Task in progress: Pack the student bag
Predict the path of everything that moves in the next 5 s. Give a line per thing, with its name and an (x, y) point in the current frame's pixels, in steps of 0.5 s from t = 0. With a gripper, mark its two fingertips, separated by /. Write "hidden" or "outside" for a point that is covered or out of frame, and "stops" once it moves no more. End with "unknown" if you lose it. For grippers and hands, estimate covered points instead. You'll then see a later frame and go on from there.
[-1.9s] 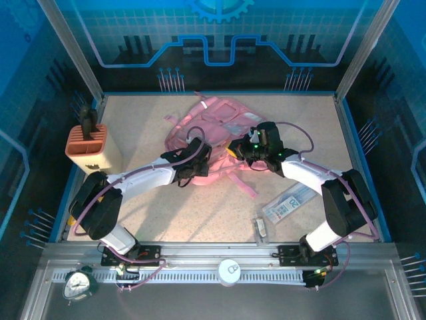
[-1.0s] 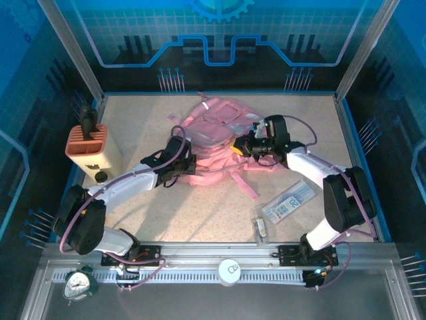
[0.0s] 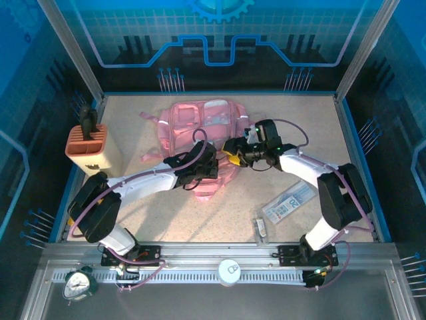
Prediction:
pink backpack: (203, 143) (203, 143) (208, 143) (212, 142) (216, 141) stops
clear plastic ruler case: (290, 202) (290, 202) (290, 202) (290, 202) (290, 202) (290, 202) (290, 202) (290, 202) (290, 202) (287, 197) (280, 185)
robot's left gripper: (213, 167)/(213, 167) (208, 167)/(208, 167) (197, 168)/(197, 168) (220, 172)/(221, 172) (221, 172)/(221, 172) (189, 160)/(190, 160) (184, 150)/(184, 150) (177, 153)/(187, 151) (216, 192)/(226, 192) (233, 197)/(242, 197) (248, 191)/(256, 191)
robot's right gripper: (222, 151)/(228, 158) (225, 153)/(225, 153) (238, 137)/(241, 141) (237, 151)/(244, 161) (231, 161)/(231, 161) (232, 158)/(232, 159) (231, 156)/(231, 157) (238, 159)/(247, 166) (269, 195)/(284, 203) (273, 197)/(286, 207) (266, 187)/(278, 198)

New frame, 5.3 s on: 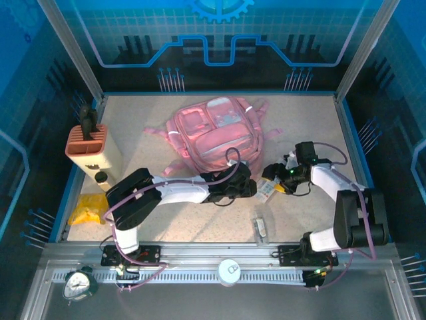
clear plastic ruler case: (276, 179) (273, 180) (272, 178) (272, 174) (278, 160) (269, 162) (258, 162) (231, 155) (220, 146) (218, 143) (216, 138)
robot's left gripper: (248, 188)/(254, 188) (258, 182)/(263, 181) (258, 184)/(261, 184) (258, 183)/(261, 183) (229, 150)/(240, 153) (224, 148)/(233, 155) (226, 140)/(226, 140) (215, 122)/(215, 122) (214, 124)/(215, 124) (216, 128)/(217, 128) (218, 129)/(219, 129)
robot's right gripper: (263, 178)/(274, 187) (271, 183)/(279, 190) (271, 182)/(274, 186) (274, 178)/(275, 179) (279, 165)/(280, 166) (272, 167)/(272, 167) (263, 166)/(264, 166) (232, 158)/(232, 158) (226, 147)/(236, 150) (224, 172)/(231, 171) (224, 162)/(232, 160)

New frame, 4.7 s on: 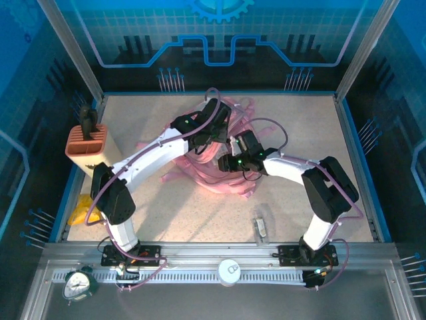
pink backpack: (213, 145) (213, 146) (215, 144) (215, 144) (217, 141) (220, 139) (223, 136) (226, 134) stops
robot's left gripper: (217, 129)/(217, 129) (219, 135)/(227, 135) (187, 145)/(198, 141) (177, 156)/(187, 149) (181, 158)/(189, 152) (188, 150)/(190, 148) (200, 152)/(200, 152) (209, 156)/(210, 154) (196, 159)/(202, 152) (200, 157)/(206, 148) (203, 151)/(203, 150)
robot's right gripper: (220, 165)/(227, 164) (232, 171)/(242, 169) (224, 190)/(236, 186) (225, 186)/(238, 183) (226, 184)/(241, 181) (227, 181)/(242, 179) (245, 154)/(262, 158) (255, 144)/(274, 151) (247, 153)/(265, 159) (244, 154)/(262, 159) (238, 162)/(258, 165)

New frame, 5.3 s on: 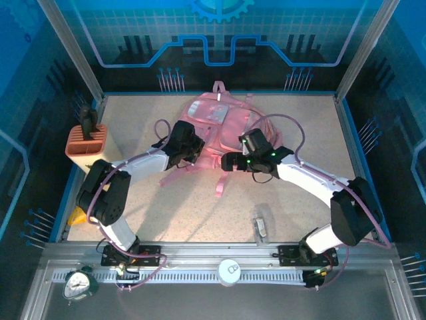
robot's right gripper: (226, 163)/(247, 163) (216, 158)/(240, 157) (219, 158)/(243, 155) (222, 165)/(236, 163) (223, 166)/(231, 165) (221, 166)/(227, 165) (224, 165)/(224, 165) (239, 172)/(239, 172) (237, 171)/(239, 170) (232, 170)/(236, 169) (246, 168)/(246, 168)

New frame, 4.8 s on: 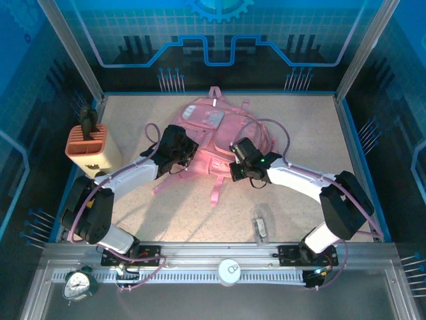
pink backpack: (221, 137) (226, 135) (229, 143) (228, 143) (226, 144) (223, 145) (220, 147) (221, 147) (220, 146) (217, 145) (216, 145)
robot's left gripper: (195, 147)/(196, 146) (196, 135)/(198, 132) (197, 160)/(203, 152) (214, 166)/(216, 163) (198, 153)/(198, 153) (183, 146)/(187, 142) (195, 170)/(201, 161) (206, 175)/(210, 168) (208, 167)/(208, 167) (188, 161)/(188, 160) (186, 173)/(192, 163)
robot's right gripper: (237, 169)/(237, 168) (240, 172)/(240, 171) (226, 177)/(226, 177) (226, 178)/(226, 178) (238, 172)/(239, 172) (223, 175)/(224, 175) (223, 178)/(223, 178) (224, 180)/(224, 180) (228, 178)/(228, 178) (236, 172)/(237, 172) (226, 180)/(226, 180)

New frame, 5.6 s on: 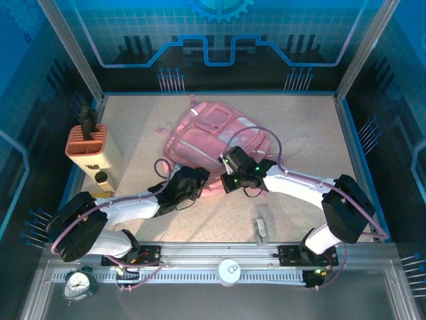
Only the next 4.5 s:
pink backpack: (215, 146) (213, 147) (205, 151) stops
robot's left gripper: (203, 183)/(208, 173) (202, 175)/(202, 175) (176, 172)/(176, 172) (168, 180)/(175, 172) (173, 184)/(187, 174) (180, 184)/(198, 175) (181, 186)/(201, 178) (178, 186)/(199, 177) (179, 183)/(201, 174) (183, 178)/(206, 169)
robot's right gripper: (225, 181)/(226, 181) (227, 180)/(227, 180) (230, 172)/(230, 172) (226, 171)/(235, 169) (209, 166)/(221, 164) (212, 164)/(215, 164) (211, 161)/(214, 162) (210, 164)/(214, 164) (210, 158)/(210, 158) (210, 156)/(210, 156)

